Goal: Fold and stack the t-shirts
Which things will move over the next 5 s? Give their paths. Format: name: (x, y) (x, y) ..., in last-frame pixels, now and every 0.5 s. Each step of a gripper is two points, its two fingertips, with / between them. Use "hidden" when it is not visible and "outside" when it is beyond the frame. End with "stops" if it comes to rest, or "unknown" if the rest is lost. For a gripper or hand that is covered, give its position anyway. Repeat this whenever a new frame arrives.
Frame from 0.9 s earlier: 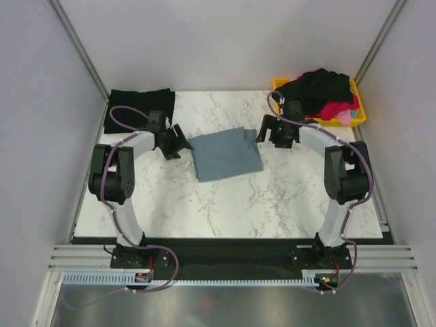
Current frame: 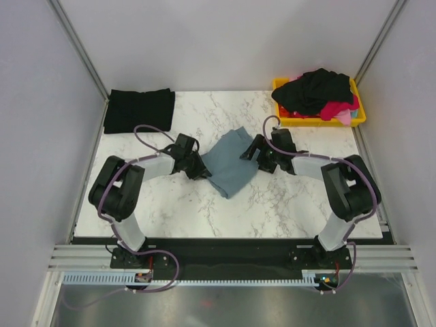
folded blue-grey t-shirt: (230, 162) (234, 179) (234, 179) (234, 179) (235, 180) (233, 177) (193, 135) (176, 117) (161, 109) (152, 105) (151, 108)
robot's left gripper: (209, 177)/(211, 175) (210, 204)/(229, 197) (194, 169)/(213, 163) (199, 163)/(216, 159) (217, 165)/(229, 164) (223, 165)/(223, 165) (186, 110)/(186, 110) (171, 93)/(171, 93) (151, 90)/(151, 90) (137, 85)/(138, 85) (122, 89)/(138, 82)
robot's right gripper: (242, 157)/(256, 167) (241, 136)/(256, 143) (259, 139)/(276, 146) (267, 155)/(284, 163) (268, 154)/(285, 160) (267, 156)/(284, 163) (265, 156)/(282, 162) (263, 157)/(279, 163) (261, 156)/(277, 163) (259, 160)/(274, 167) (257, 164)/(272, 170)

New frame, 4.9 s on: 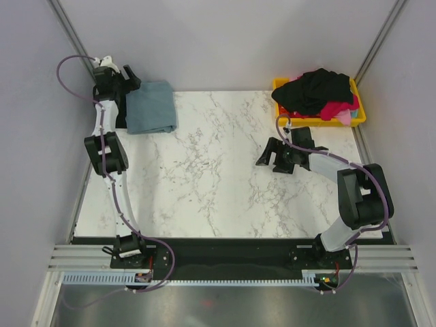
folded blue-grey t-shirt: (151, 108) (151, 108) (151, 108) (152, 108) (149, 104) (142, 97) (131, 98) (130, 103) (129, 105) stops
robot's left gripper: (124, 87)/(139, 81) (106, 93)/(122, 85) (127, 109)/(139, 100) (135, 111)/(144, 104) (141, 97)/(141, 97) (134, 86)/(134, 85) (115, 95)/(123, 85) (103, 108)/(116, 95) (113, 83)/(127, 74) (119, 111)/(125, 100) (117, 102)/(125, 89)

